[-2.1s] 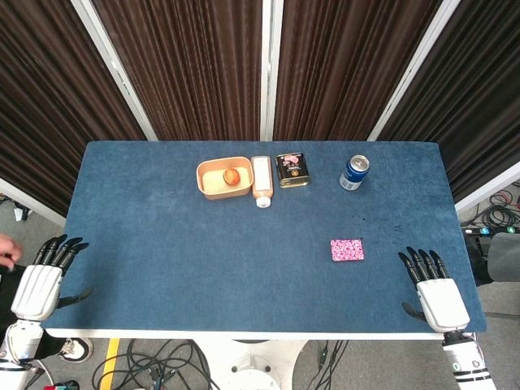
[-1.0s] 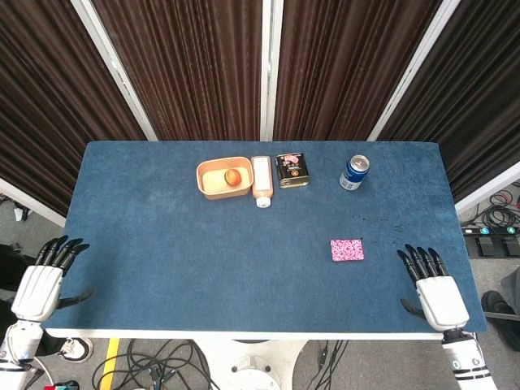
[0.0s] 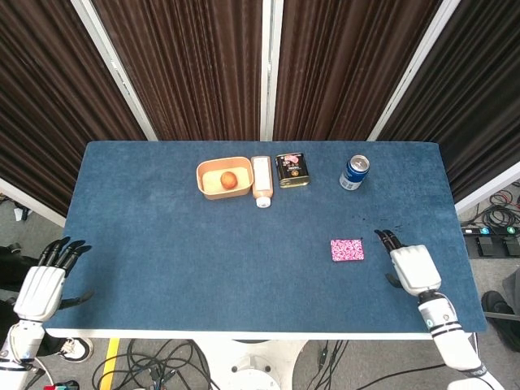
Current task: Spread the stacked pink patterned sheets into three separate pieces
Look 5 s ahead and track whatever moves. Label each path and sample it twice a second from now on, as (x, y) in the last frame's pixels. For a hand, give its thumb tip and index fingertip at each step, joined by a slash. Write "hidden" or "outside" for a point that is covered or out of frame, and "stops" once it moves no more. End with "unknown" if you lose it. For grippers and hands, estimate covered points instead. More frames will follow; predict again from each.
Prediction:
pink patterned sheet: (347, 249) (347, 249) (347, 249) (347, 249) (347, 249) (347, 249) (347, 249) (347, 248) (333, 247) (311, 251) (302, 254)
left robot hand: (93, 292)/(91, 246) (91, 293)/(89, 247) (88, 293)/(86, 247) (88, 293)/(85, 246) (86, 293)/(84, 247) (85, 294)/(83, 247) (85, 293)/(82, 246) (85, 293)/(82, 247) (85, 294)/(82, 247) (84, 294)/(80, 247) (81, 293)/(77, 246)
right robot hand: (387, 275)/(375, 231) (370, 270)/(359, 234) (358, 264)/(349, 233) (352, 262)/(344, 234) (349, 262)/(341, 234) (348, 261)/(340, 235) (348, 261)/(340, 235) (349, 259)/(341, 233) (336, 259)/(327, 232) (315, 262)/(303, 236) (308, 265)/(295, 237)

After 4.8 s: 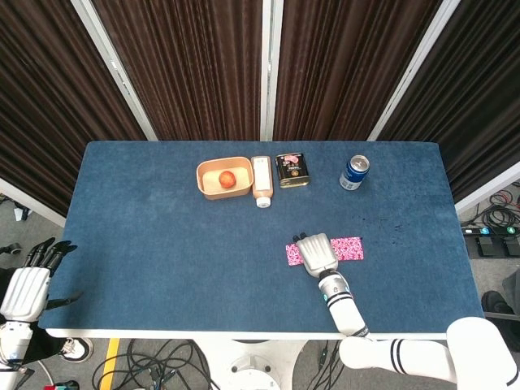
pink patterned sheet: (347, 249) (347, 249) (347, 249) (347, 249) (347, 249) (347, 249) (347, 249) (345, 247) (339, 236) (331, 227) (325, 227)
right robot hand: (306, 265)/(294, 239) (310, 265)/(295, 233) (332, 263)/(318, 227) (346, 262)/(335, 227) (346, 262)/(336, 231) (345, 261)/(337, 233) (345, 261)/(338, 235) (344, 259)/(336, 233) (338, 248)/(330, 222) (331, 240)/(321, 213) (324, 239)/(315, 212)

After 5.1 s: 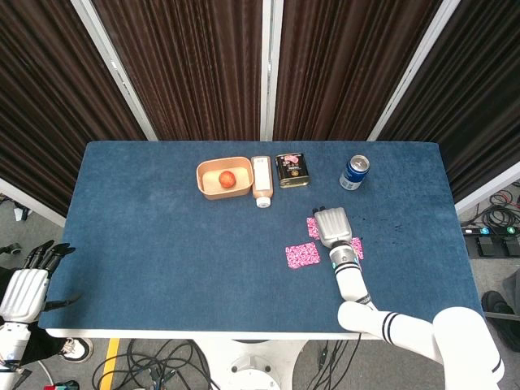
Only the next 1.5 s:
right robot hand: (323, 239)/(314, 212) (326, 241)/(318, 214) (325, 240)/(314, 203) (331, 236)/(318, 195)

